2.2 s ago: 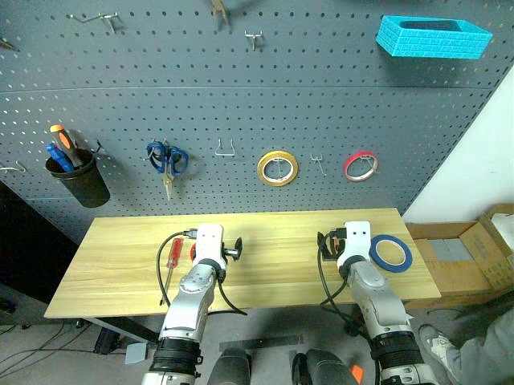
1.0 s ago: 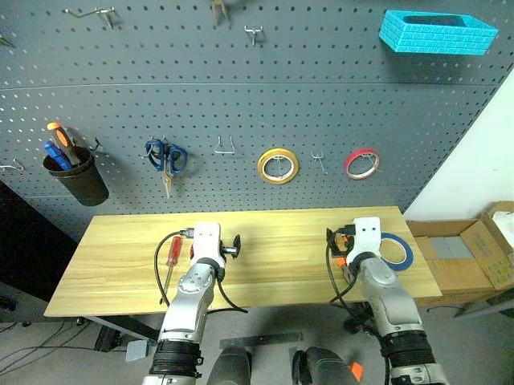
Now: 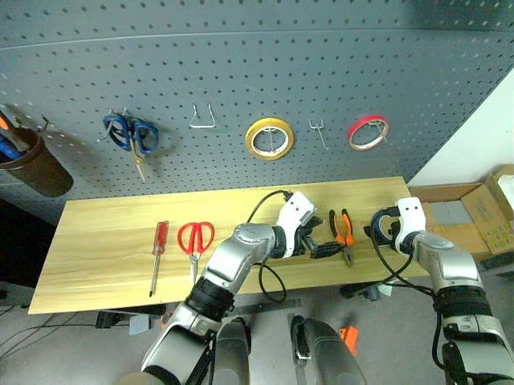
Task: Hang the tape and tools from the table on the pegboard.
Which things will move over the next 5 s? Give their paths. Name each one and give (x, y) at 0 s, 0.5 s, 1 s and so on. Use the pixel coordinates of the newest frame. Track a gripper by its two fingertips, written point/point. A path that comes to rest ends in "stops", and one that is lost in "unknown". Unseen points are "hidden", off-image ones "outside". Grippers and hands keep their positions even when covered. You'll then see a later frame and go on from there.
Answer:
blue tape roll: (392, 227) (392, 221) (388, 219) (388, 217) (401, 211) (397, 203) (375, 173) (361, 155) (348, 154) (330, 152) (315, 152)
left gripper: (322, 221)/(345, 245) (327, 224)/(349, 248) (326, 221)/(349, 245) (325, 217)/(348, 240) (319, 215)/(341, 238) (303, 203)/(328, 223) (288, 185)/(319, 200) (288, 180)/(318, 195) (288, 179)/(319, 195) (288, 180)/(319, 196) (283, 194)/(313, 209)
right gripper: (365, 228)/(398, 221) (369, 222)/(399, 206) (371, 222)/(394, 205) (375, 224)/(390, 208) (384, 223)/(393, 211) (375, 221)/(386, 211) (351, 196)/(360, 186) (339, 180)/(347, 170) (330, 179)/(338, 169) (324, 185)/(334, 168) (324, 217)/(340, 192)

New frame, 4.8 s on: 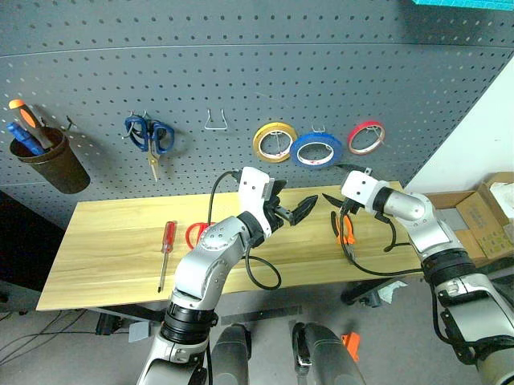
blue tape roll: (316, 150) (313, 154) (329, 145) (330, 142) (336, 143) (342, 144) (355, 148) (357, 148) (358, 147) (360, 145) (364, 143)
orange and black pliers: (345, 235) (338, 233) (345, 231) (348, 228) (316, 195) (285, 163) (267, 98) (260, 80) (254, 63) (251, 63) (253, 79)
red-handled scissors: (201, 247) (197, 249) (202, 242) (200, 240) (202, 239) (205, 238) (213, 236) (215, 232) (218, 229) (221, 225) (222, 224)
left gripper: (287, 180)/(318, 196) (276, 215)/(306, 228) (255, 257)/(286, 272) (260, 249)/(291, 263) (239, 240)/(273, 253) (218, 231)/(256, 242) (198, 201)/(238, 210) (206, 187)/(245, 196) (215, 172)/(251, 183) (222, 164)/(257, 176) (227, 164)/(262, 176)
right gripper: (322, 193)/(337, 165) (326, 253)/(345, 233) (328, 219)/(358, 213) (337, 221)/(355, 217) (305, 196)/(327, 191) (274, 171)/(298, 164) (252, 113)/(281, 106) (245, 94)/(275, 85) (237, 74)/(268, 63) (235, 75)/(268, 60) (242, 99)/(280, 78)

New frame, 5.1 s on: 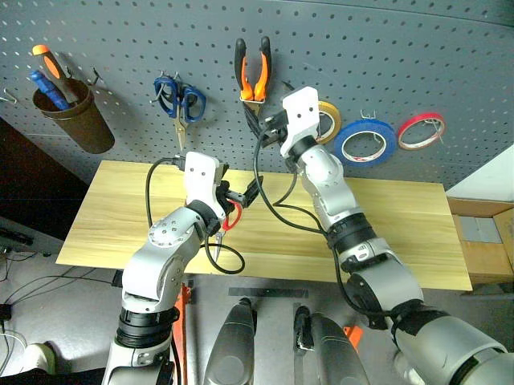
blue tape roll: (365, 143) (353, 141) (353, 138) (358, 138) (354, 137) (355, 137) (355, 139) (356, 150) (357, 164) (353, 167) (351, 166)
orange and black pliers: (253, 82) (236, 82) (229, 79) (231, 79) (230, 78) (231, 77) (233, 79) (243, 93) (256, 111) (259, 115) (256, 116)
red-handled scissors: (222, 224) (214, 229) (210, 229) (211, 228) (210, 228) (210, 227) (205, 225) (181, 195) (157, 154) (180, 145) (190, 150)
red-handled screwdriver: hidden hidden (172, 233) (173, 232) (172, 232) (173, 231) (174, 232) (180, 236) (188, 240) hidden hidden
left gripper: (228, 164)/(263, 176) (196, 204)/(231, 206) (173, 246)/(210, 249) (189, 246)/(222, 252) (195, 247)/(221, 251) (199, 246)/(213, 249) (198, 246)/(204, 247) (179, 222)/(187, 222) (159, 184)/(168, 184) (180, 174)/(188, 174) (185, 183)/(200, 184)
right gripper: (243, 103)/(283, 82) (259, 219)/(283, 186) (255, 272)/(267, 232) (259, 283)/(267, 240) (261, 278)/(270, 236) (261, 272)/(272, 232) (262, 262)/(275, 223) (264, 243)/(280, 207) (263, 229)/(280, 194) (265, 225)/(283, 191) (265, 225)/(284, 191)

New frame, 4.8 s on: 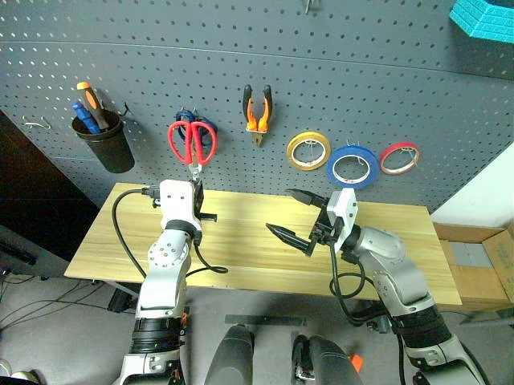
blue tape roll: (353, 167) (350, 166) (346, 164) (346, 153) (347, 141) (342, 136) (349, 141) (378, 160) stops
orange and black pliers: (258, 115) (254, 116) (247, 115) (236, 101) (226, 87) (218, 79) (230, 83) (276, 95) stops
red-handled scissors: (194, 152) (186, 147) (175, 142) (162, 134) (149, 126) (143, 122) (153, 122) (198, 122) (200, 122) (203, 122) (205, 122)
red-handled screwdriver: hidden hidden (182, 245) (177, 240) (172, 235) (169, 233) (132, 220) (43, 75) (59, 60) (74, 44) (80, 28)
left gripper: (193, 179)/(200, 179) (174, 189)/(200, 190) (147, 202)/(188, 205) (156, 207)/(185, 210) (165, 211)/(182, 214) (172, 215)/(181, 217) (130, 201)/(141, 202) (31, 40)/(55, 45) (48, 23)/(68, 26) (66, 6)/(82, 6) (69, 1)/(84, 1)
right gripper: (266, 224)/(285, 190) (263, 228)/(282, 193) (253, 240)/(270, 204) (240, 242)/(256, 204) (228, 244)/(242, 205) (218, 245)/(231, 203) (204, 212)/(227, 176) (186, 177)/(212, 141) (194, 178)/(222, 144) (202, 179)/(231, 146) (206, 182)/(233, 150)

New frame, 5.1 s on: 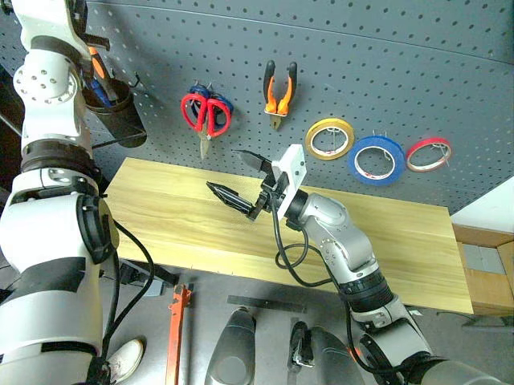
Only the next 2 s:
blue tape roll: (377, 160) (370, 158) (366, 157) stops
orange and black pliers: (279, 95) (273, 95) (264, 96) stops
red-handled scissors: (206, 122) (200, 123) (191, 123) (194, 123) (197, 124)
red-handled screwdriver: (81, 24) (93, 46) (97, 74) (113, 94) (115, 94)
left gripper: (70, 0)/(84, 0) (84, 25)/(99, 26) (66, 43)/(96, 43) (71, 70)/(125, 72) (103, 98)/(160, 99)
right gripper: (206, 182)/(233, 150) (210, 183)/(236, 152) (212, 185)/(239, 154) (223, 188)/(251, 157) (239, 190)/(268, 160)

